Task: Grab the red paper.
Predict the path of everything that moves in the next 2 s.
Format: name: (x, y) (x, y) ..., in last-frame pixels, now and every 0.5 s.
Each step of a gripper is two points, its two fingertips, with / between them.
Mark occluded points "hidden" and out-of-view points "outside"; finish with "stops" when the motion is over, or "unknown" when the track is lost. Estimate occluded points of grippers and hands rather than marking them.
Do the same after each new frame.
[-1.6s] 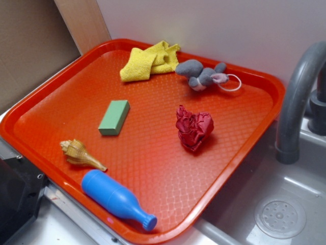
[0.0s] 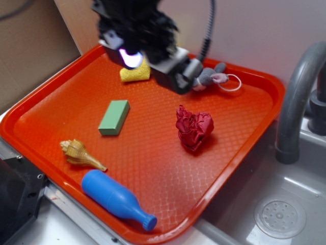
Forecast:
crumpled red paper: (194, 129) (194, 129) (185, 133) (160, 122) (84, 40)
robot's right gripper: (143, 69)/(180, 87) (182, 100)/(217, 121) (191, 130)/(218, 149) (175, 129)/(197, 147) (95, 33)/(119, 48)

